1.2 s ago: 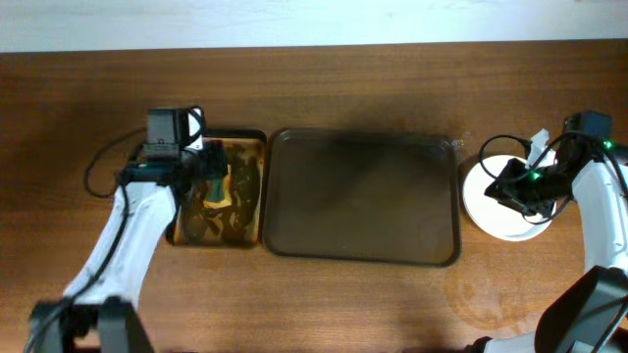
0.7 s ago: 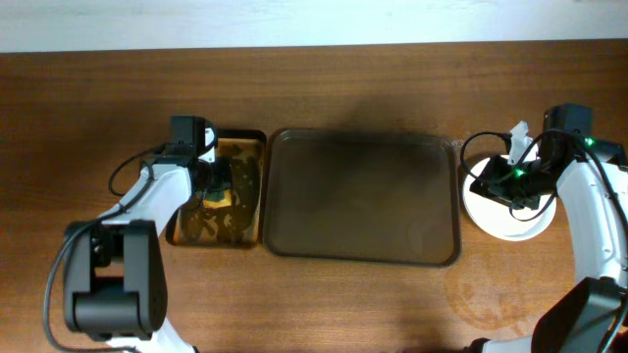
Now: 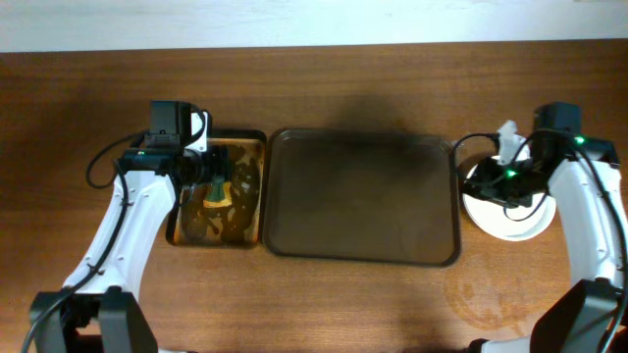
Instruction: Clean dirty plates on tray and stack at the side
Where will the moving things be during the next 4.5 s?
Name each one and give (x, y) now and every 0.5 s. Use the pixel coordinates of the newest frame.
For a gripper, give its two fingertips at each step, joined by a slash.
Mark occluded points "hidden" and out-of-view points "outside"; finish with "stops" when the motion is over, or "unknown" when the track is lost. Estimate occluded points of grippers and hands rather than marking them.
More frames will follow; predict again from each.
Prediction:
robot's left gripper: (202, 168)/(230, 165) (168, 211)/(220, 203) (159, 227)/(213, 220) (159, 227)/(213, 220) (159, 227)/(213, 220) (159, 227)/(213, 220) (156, 227)/(210, 222) (163, 216)/(219, 220) (171, 223)/(224, 228) (171, 223)/(224, 228)
robot's right gripper: (462, 190)/(476, 194) (436, 207)/(487, 205) (454, 227)/(510, 223) (454, 219)/(513, 209) (427, 224)/(477, 215) stops

